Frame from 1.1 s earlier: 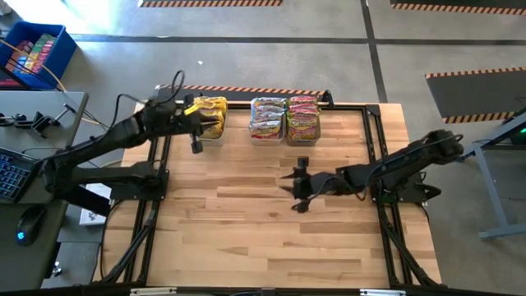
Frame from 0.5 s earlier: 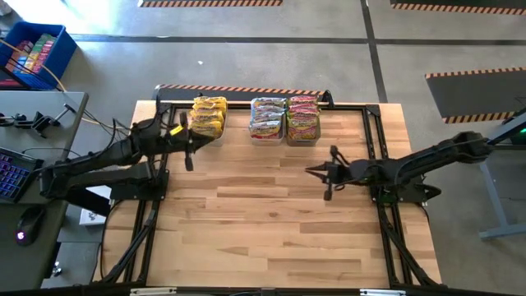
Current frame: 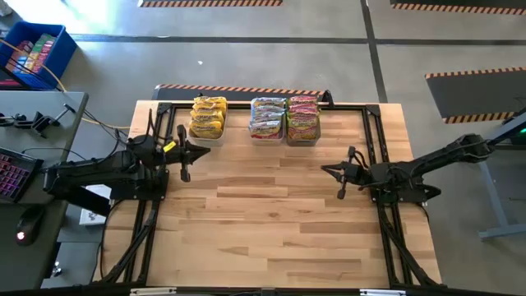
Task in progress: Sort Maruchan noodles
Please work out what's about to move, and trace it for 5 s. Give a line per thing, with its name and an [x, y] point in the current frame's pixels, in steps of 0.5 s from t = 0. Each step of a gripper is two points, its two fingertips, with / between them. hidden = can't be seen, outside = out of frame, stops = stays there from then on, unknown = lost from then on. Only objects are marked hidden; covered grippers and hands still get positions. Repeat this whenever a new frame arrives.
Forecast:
robot's left gripper: [211, 150]/[211, 150] [207, 158]/[207, 158] [206, 164]/[206, 164] [206, 167]/[206, 167] [207, 169]/[207, 169] [207, 167]/[207, 167] [207, 159]/[207, 159] stops
robot's right gripper: [321, 167]/[321, 167] [325, 169]/[325, 169] [330, 169]/[330, 169] [333, 170]/[333, 170] [333, 170]/[333, 170] [331, 170]/[331, 170] [330, 155]/[330, 155] [331, 145]/[331, 145] stops

